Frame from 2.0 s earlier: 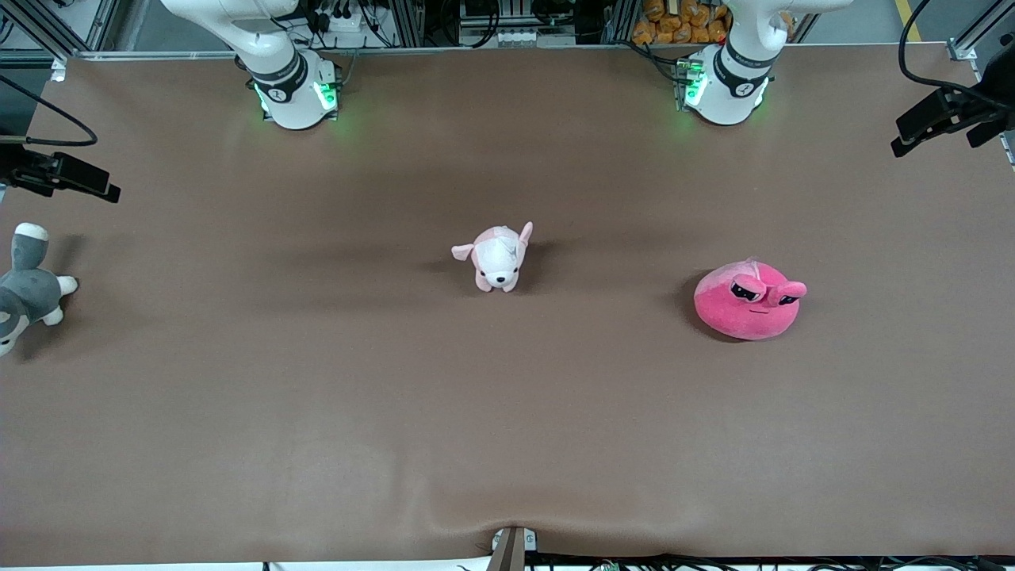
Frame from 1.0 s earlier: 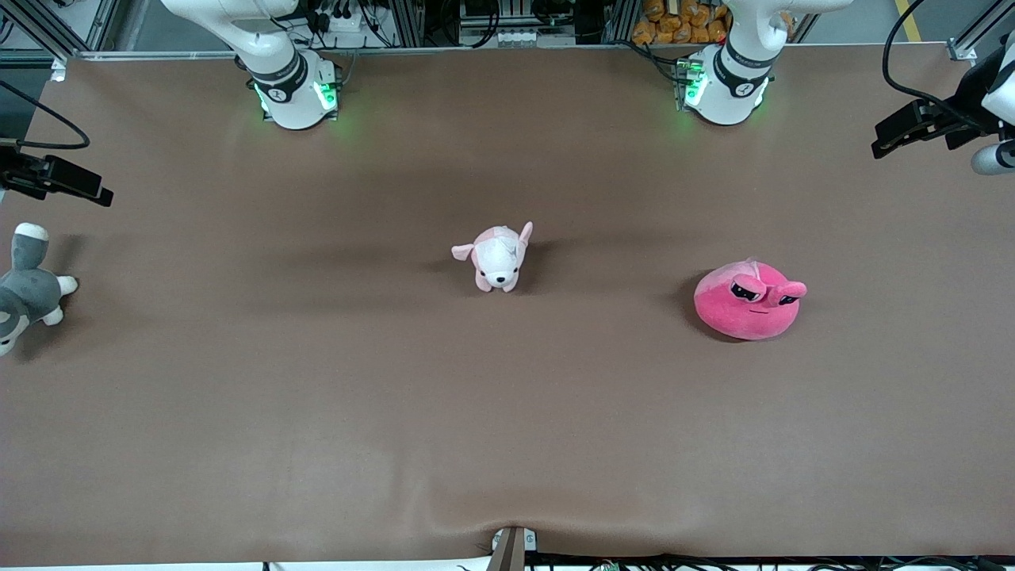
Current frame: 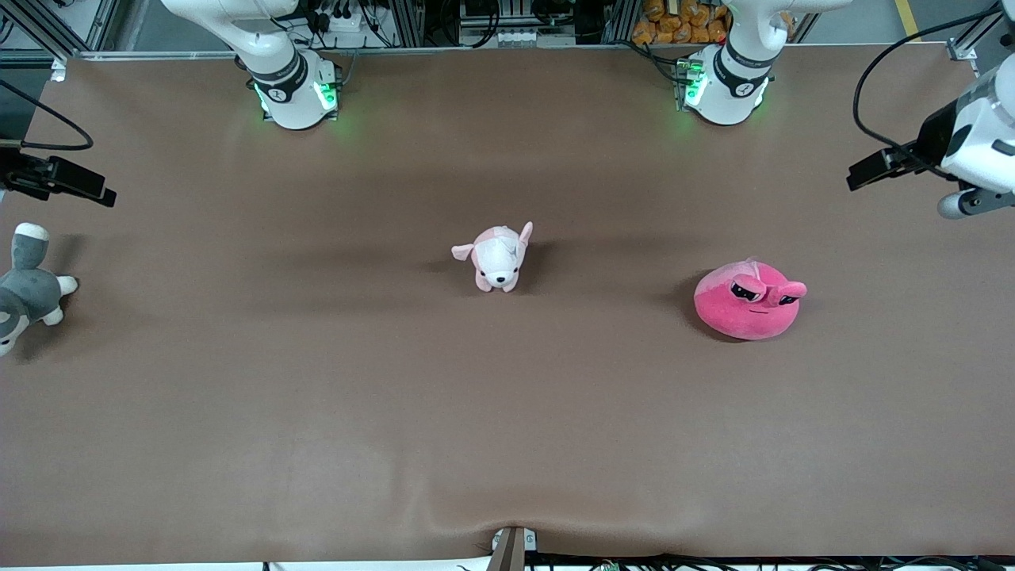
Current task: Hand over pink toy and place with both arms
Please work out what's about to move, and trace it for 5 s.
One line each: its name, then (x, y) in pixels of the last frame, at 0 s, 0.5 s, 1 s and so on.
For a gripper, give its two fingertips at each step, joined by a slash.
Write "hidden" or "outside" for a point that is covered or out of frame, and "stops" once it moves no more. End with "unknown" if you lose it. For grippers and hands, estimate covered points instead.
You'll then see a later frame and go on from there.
bright pink plush toy: (747, 300) (747, 300) (747, 300) (747, 300) (747, 300) (747, 300) (747, 300) (744, 299) (731, 294) (686, 287) (631, 262)
robot's left gripper: (855, 188)/(914, 170) (838, 211)/(891, 190) (826, 239)/(868, 210) (808, 262)/(830, 219) (793, 293)/(794, 245) (796, 300)/(793, 258) (789, 295)/(787, 280) (786, 294)/(785, 288) (774, 276)/(773, 270) (720, 265)/(719, 258) (662, 241)/(661, 234)

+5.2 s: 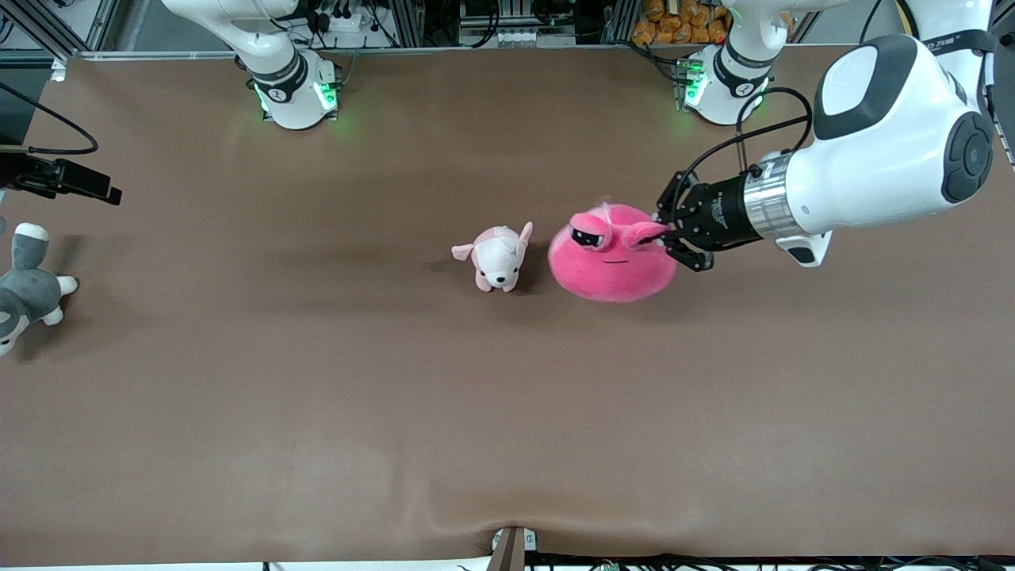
bright pink plush toy: (612, 254) (542, 229) (501, 230) (479, 234) (466, 233) (460, 231) (460, 233) (462, 235) (462, 235) (447, 240) (432, 247)
robot's left gripper: (644, 233)/(642, 226) (568, 206)/(567, 199) (520, 197)/(518, 190) (494, 205)/(491, 199) (479, 201)/(477, 194) (470, 199)/(468, 193) (467, 199)/(465, 192) (466, 197)/(463, 190) (463, 195)/(460, 188) (462, 195)/(460, 189) (482, 221)/(467, 180)
robot's right gripper: (58, 192)/(118, 198) (78, 201)/(136, 204) (159, 204)/(216, 202) (271, 220)/(325, 201) (356, 213)/(405, 181) (391, 214)/(435, 174) (393, 236)/(434, 192) (408, 229)/(427, 209) (415, 222)/(421, 216) (406, 224)/(411, 218) (390, 229)/(396, 224)

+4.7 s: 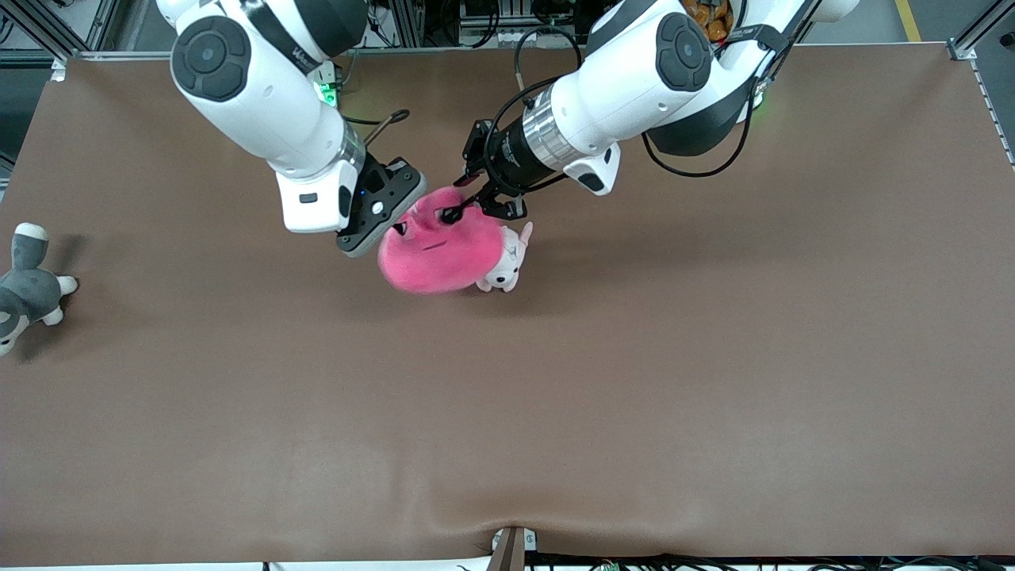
bright pink plush toy: (441, 243) (420, 250) (366, 259) (307, 267) (241, 281) (229, 281) stops
robot's left gripper: (464, 202)/(458, 184) (511, 233)/(494, 178) (599, 265)/(603, 210) (684, 247)/(712, 199) (745, 248)/(797, 219) (825, 223)/(891, 211) (852, 179)/(918, 164) (862, 166)/(929, 150) (875, 168)/(941, 150) stops
robot's right gripper: (399, 225)/(404, 220) (383, 230)/(388, 225) (344, 233)/(350, 228) (268, 241)/(274, 237) (196, 267)/(199, 263) (183, 270)/(185, 266) (183, 280)/(191, 262) (173, 295)/(188, 256) (171, 283)/(198, 245) (156, 266)/(192, 232) (121, 258)/(168, 240)

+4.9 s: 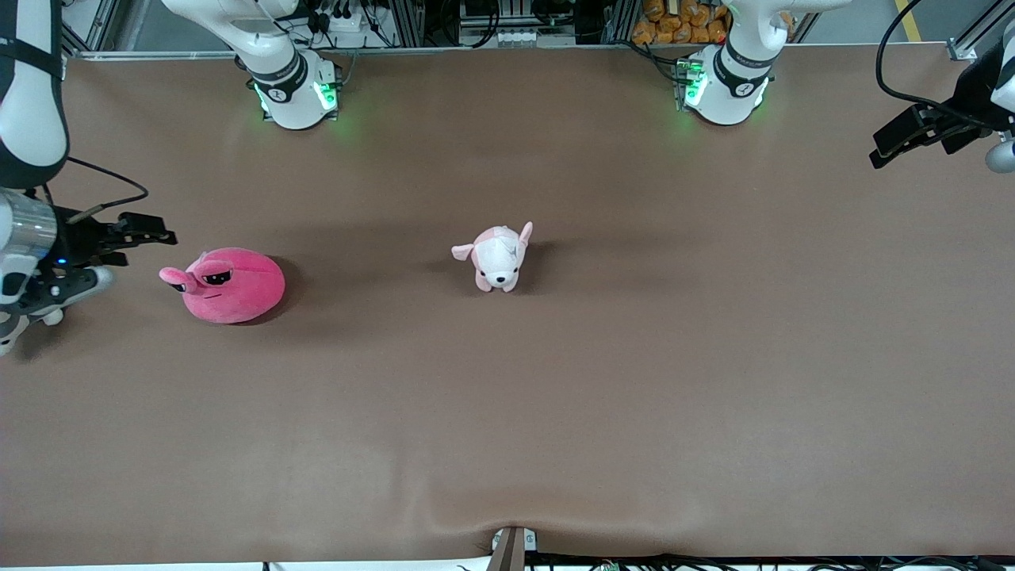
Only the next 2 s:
robot's right gripper: (127, 259)/(173, 239) (72, 251)/(126, 241) (57, 216)/(116, 214) (48, 182)/(112, 186) (37, 185)/(102, 191)

